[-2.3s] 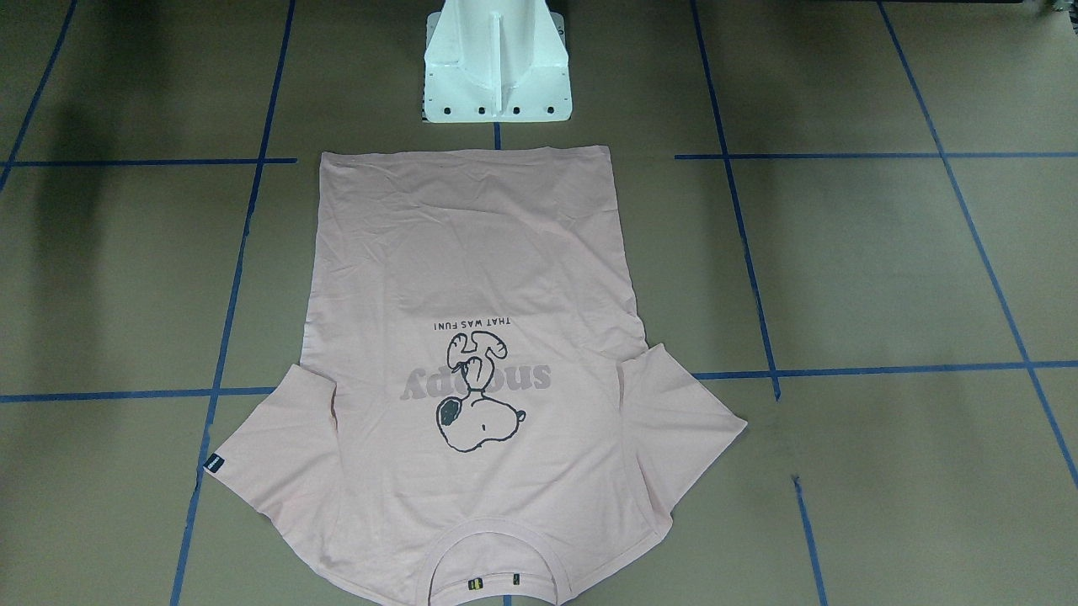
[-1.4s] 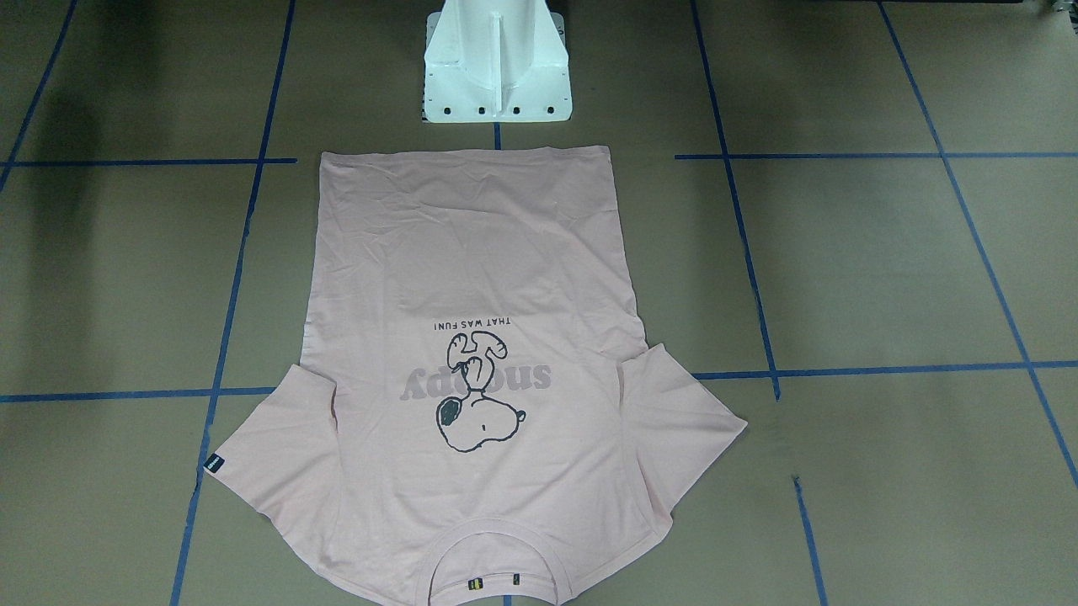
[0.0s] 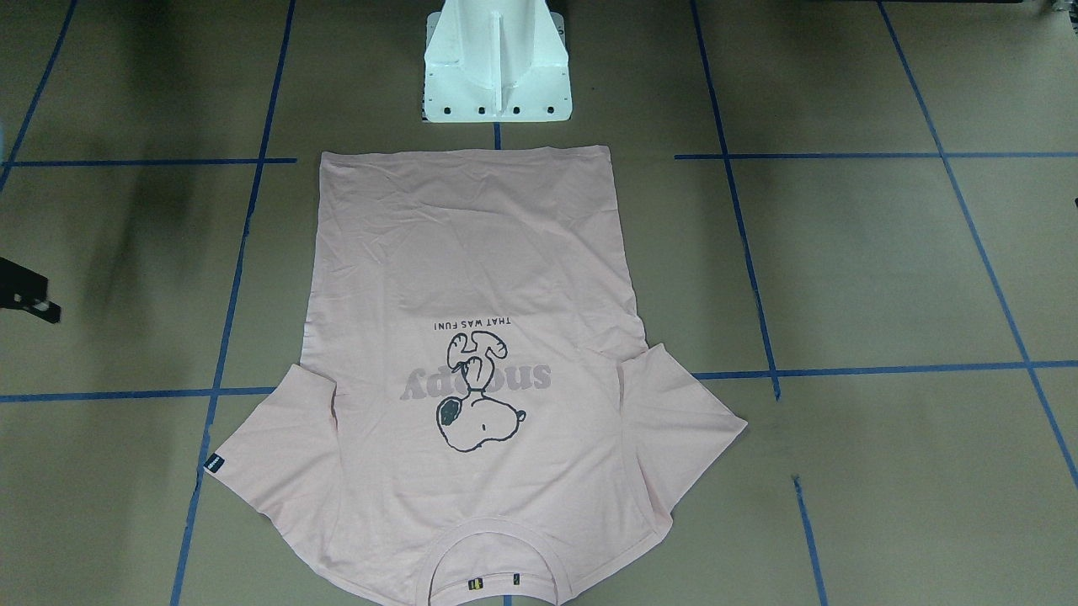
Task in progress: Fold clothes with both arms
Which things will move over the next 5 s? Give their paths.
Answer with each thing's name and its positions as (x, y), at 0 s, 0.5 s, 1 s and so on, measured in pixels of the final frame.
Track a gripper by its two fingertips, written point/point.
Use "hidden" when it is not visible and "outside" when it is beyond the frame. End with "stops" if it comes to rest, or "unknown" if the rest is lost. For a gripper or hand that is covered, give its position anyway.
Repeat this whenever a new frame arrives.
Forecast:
robot's left gripper: outside outside outside/(1076, 213) outside/(1076, 212) outside/(1076, 212) outside/(1076, 211) outside/(1076, 210) outside/(1076, 210) outside/(1076, 211) outside/(1033, 241) (972, 327)/(907, 315)
robot's right gripper: (117, 361)/(47, 377) (221, 428)/(166, 427) (235, 473)/(187, 468) (233, 481)/(189, 475) (233, 476)/(193, 471) (218, 476)/(208, 474) (245, 472)/(243, 472) (328, 460)/(326, 460) (358, 472)/(356, 472) (371, 480)/(341, 479) (378, 469)/(307, 469)

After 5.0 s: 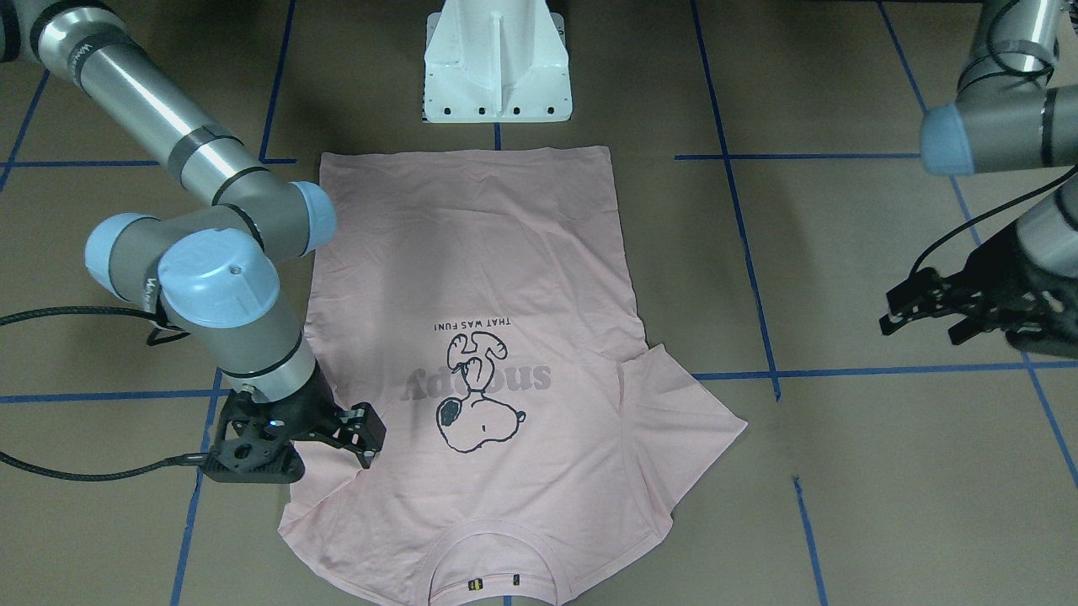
robot's left gripper: (960, 335)/(895, 324) (841, 408)/(782, 403) (779, 419)/(731, 413) (759, 427)/(728, 423) (739, 427)/(737, 426) (693, 415)/(693, 415) (618, 437)/(617, 437) (604, 449)/(603, 449) (593, 455)/(591, 455) (581, 436)/(549, 439) (603, 342)/(559, 337)
robot's right gripper: (372, 467)/(301, 466) (290, 435)/(220, 436) (271, 424)/(202, 425) (270, 424)/(201, 425) (270, 424)/(201, 425) (268, 425)/(199, 427) (267, 424)/(198, 426) (266, 425)/(197, 427) (267, 425)/(198, 427) (287, 408)/(221, 409) (367, 276)/(315, 272)

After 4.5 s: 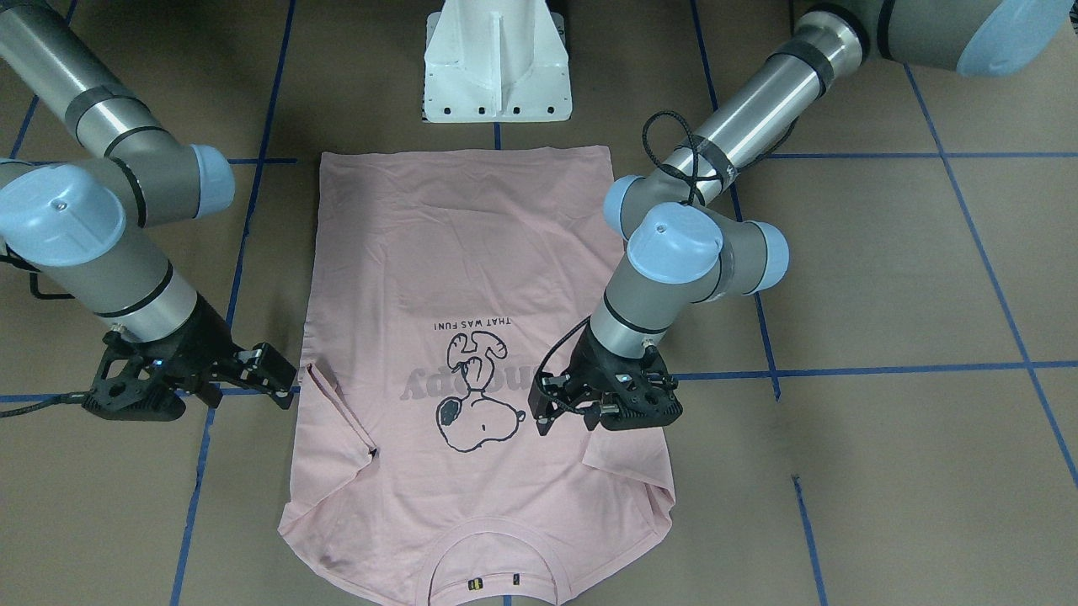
robot's left gripper: (581, 436)/(549, 439) (603, 342)/(559, 337) (606, 326)/(563, 319) (608, 326)/(564, 319) (609, 326)/(565, 319) (610, 326)/(566, 320) (608, 324)/(565, 319) (596, 242)/(554, 243) (616, 161)/(580, 169) (617, 141)/(584, 151) (612, 143)/(583, 152)
robot's right gripper: (287, 408)/(221, 409) (367, 276)/(315, 272) (360, 190)/(319, 179) (355, 174)/(321, 162) (347, 173)/(316, 161) (340, 167)/(325, 161) (331, 161)/(331, 161) stops

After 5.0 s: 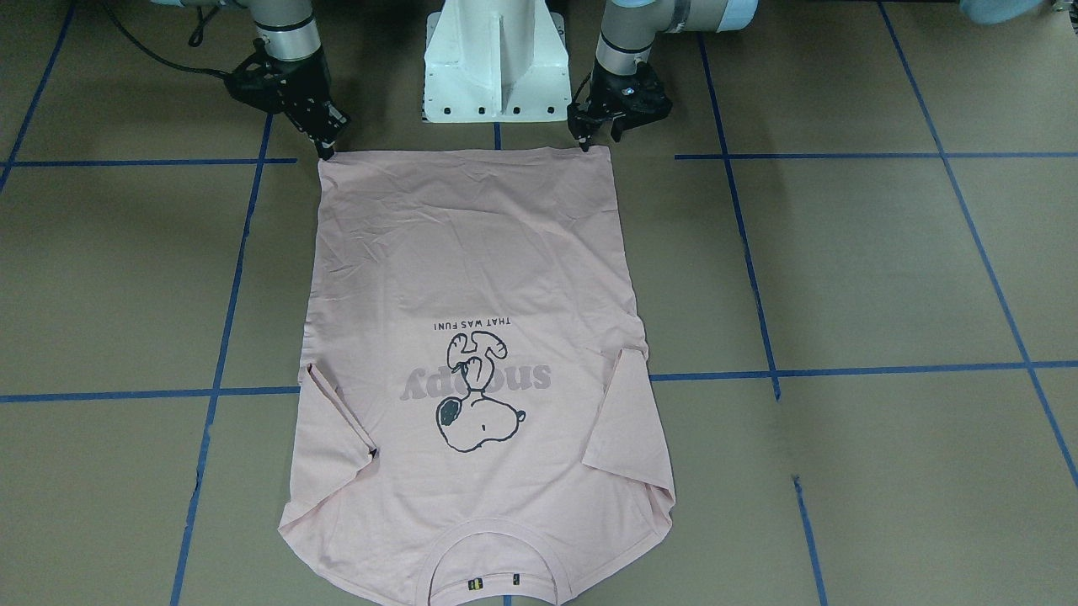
robot's left gripper: (612, 143)/(583, 152) (611, 148)/(586, 155) (607, 151)/(591, 156) (606, 153)/(594, 156) (600, 154)/(600, 154) (594, 144)/(594, 144) (601, 123)/(601, 123) (610, 82)/(610, 82) (606, 127)/(606, 127) (647, 232)/(647, 232) (658, 314)/(657, 314)
robot's right gripper: (328, 161)/(328, 161) (327, 162)/(326, 162) (326, 163)/(326, 163) (325, 164)/(325, 164) (325, 164)/(325, 164) (325, 157)/(324, 157) (318, 134)/(317, 134) (314, 79)/(314, 79) (313, 122)/(313, 122) (286, 240)/(285, 240) (252, 338)/(252, 338)

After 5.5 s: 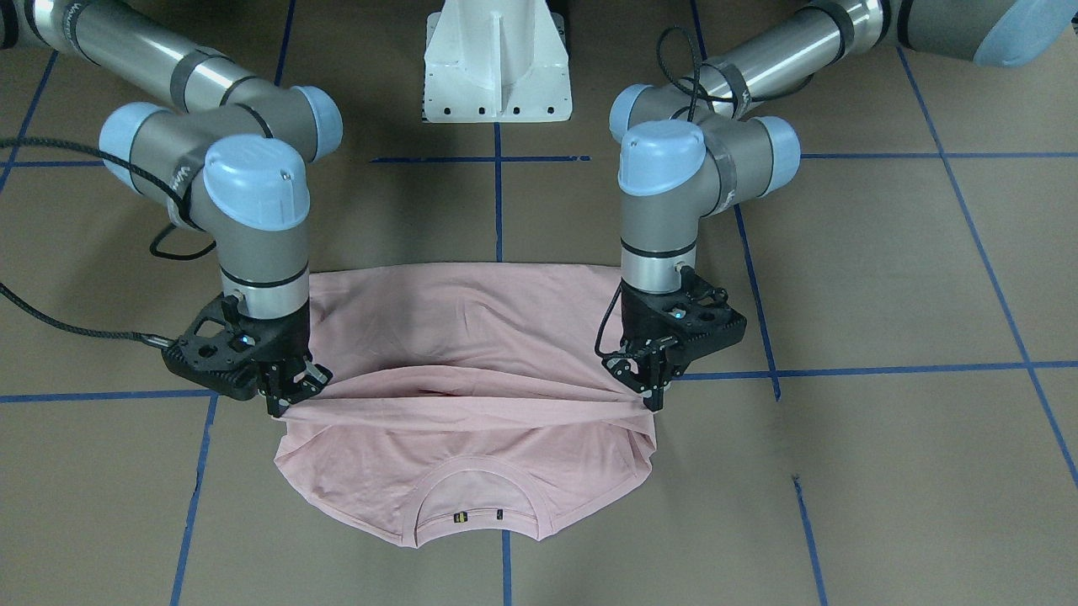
pink Snoopy T-shirt: (467, 397) (473, 406) (479, 414) (482, 416) (482, 416) (482, 416) (482, 416) (482, 416) (475, 407) (464, 394) (447, 362)
robot's left gripper: (653, 408)/(652, 408) (660, 446)/(660, 447) (671, 463)/(671, 463) (684, 473)/(678, 476) (687, 462)/(675, 465) (698, 425)/(686, 426) stops
robot's right gripper: (281, 414)/(280, 414) (293, 452)/(293, 452) (293, 473)/(292, 472) (304, 486)/(284, 477) (333, 452)/(268, 432) (324, 341)/(280, 325) (338, 311)/(303, 295) (343, 304)/(310, 290) (331, 300)/(328, 298) (328, 297)/(328, 297) (319, 206)/(319, 205)

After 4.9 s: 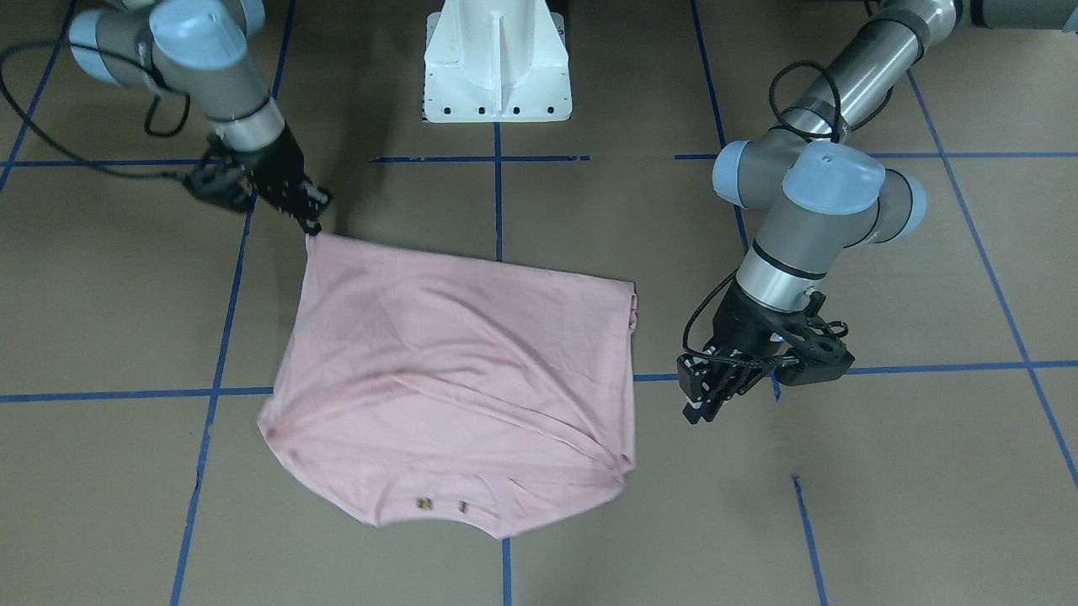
pink Snoopy T-shirt: (455, 384) (413, 265) (398, 222) (398, 222) (398, 222) (398, 222) (398, 222) (398, 222) (426, 254) (470, 304) (515, 354)
robot's left gripper: (703, 421)/(689, 424) (687, 389)/(673, 391) (645, 316)/(620, 319) (594, 226)/(571, 232) (575, 213)/(552, 219) (576, 220)/(554, 226) (581, 229)/(561, 235) (576, 237)/(567, 240) (589, 258)/(589, 258) (623, 363)/(622, 363) (647, 489)/(645, 490)
robot's right gripper: (317, 234)/(317, 234) (357, 71)/(356, 71) (372, 61)/(343, 55) (359, 119)/(315, 107) (342, 152)/(297, 140) (339, 157)/(294, 145) (340, 158)/(295, 145) (339, 157)/(294, 145) (340, 158)/(295, 146) stops

